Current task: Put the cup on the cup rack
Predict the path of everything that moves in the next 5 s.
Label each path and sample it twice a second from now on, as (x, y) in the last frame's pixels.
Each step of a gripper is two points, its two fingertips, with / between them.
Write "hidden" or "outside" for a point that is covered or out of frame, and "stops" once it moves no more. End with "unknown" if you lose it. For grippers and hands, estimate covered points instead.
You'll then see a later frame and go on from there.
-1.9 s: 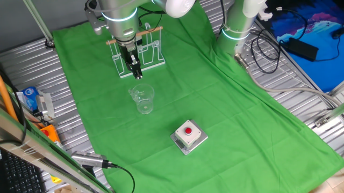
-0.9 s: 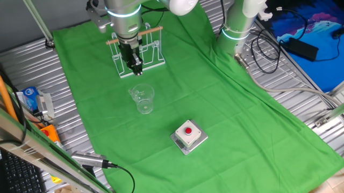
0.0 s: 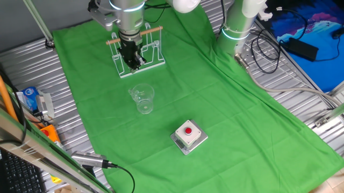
gripper: (133, 72)/(133, 72) (134, 72)/(132, 71) (136, 73)/(131, 70) (141, 74)/(127, 66) (140, 75)/(126, 67) (136, 73)/(131, 70) (135, 72)/(132, 71) (138, 73)/(129, 70) stops

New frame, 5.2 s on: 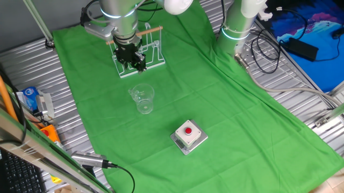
gripper: (139, 73)/(129, 69) (140, 73)/(127, 69) (125, 80)/(112, 76) (124, 90)/(113, 84) (128, 97)/(120, 93) (131, 95)/(124, 91) (131, 96)/(124, 92) (132, 95)/(124, 91) (133, 94)/(124, 89) (132, 95)/(124, 91) (135, 101)/(123, 95)

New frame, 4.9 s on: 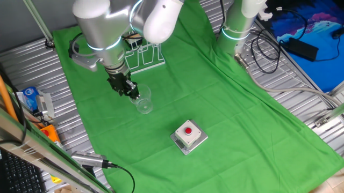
clear glass cup with handle: (141, 98) (141, 99) (140, 102) (138, 101) (135, 97) (132, 96) (130, 94) (129, 95) (128, 97) stops
gripper: (135, 101)/(123, 95) (134, 100)/(126, 96) (131, 97)/(130, 97) (130, 96)/(129, 96) (125, 90)/(124, 90) (122, 86)/(122, 86) (122, 87)/(121, 86) (122, 87)/(121, 86) (120, 89)/(119, 89) stops

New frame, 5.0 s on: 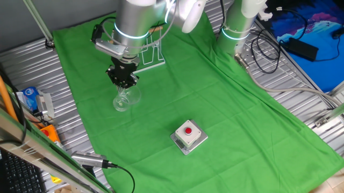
clear glass cup with handle: (127, 98) (128, 95) (128, 92) (135, 94) (137, 95) stops
gripper: (121, 91)/(120, 90) (124, 90)/(122, 89) (130, 91)/(119, 88) (135, 91)/(117, 85) (135, 94)/(117, 87) stops

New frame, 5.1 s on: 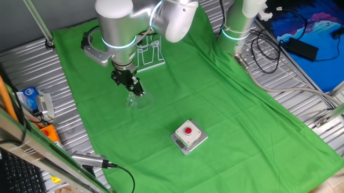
gripper: (137, 97)/(120, 86) (137, 100)/(122, 90) (138, 102)/(120, 90) (138, 99)/(119, 89) (136, 88)/(120, 81) (135, 84)/(118, 78) (135, 84)/(118, 79) stops

